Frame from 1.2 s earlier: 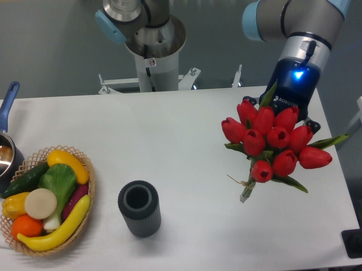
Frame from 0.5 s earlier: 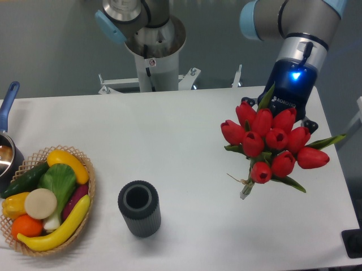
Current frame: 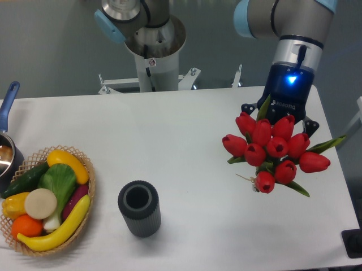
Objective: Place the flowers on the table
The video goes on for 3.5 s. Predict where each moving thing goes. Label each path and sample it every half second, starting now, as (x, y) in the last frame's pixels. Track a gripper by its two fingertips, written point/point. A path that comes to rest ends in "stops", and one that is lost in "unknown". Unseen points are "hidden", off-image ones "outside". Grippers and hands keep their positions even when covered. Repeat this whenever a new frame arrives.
red tulip bouquet: (274, 150) (256, 167) (241, 173) (232, 180) (229, 190) (228, 196) stops
gripper: (275, 169)/(253, 163) (267, 176)/(247, 172) (252, 176)/(236, 171) (250, 174)/(237, 168) (244, 184)/(233, 177) (234, 188)/(223, 180) (259, 181)/(231, 165) (288, 148)/(258, 126)

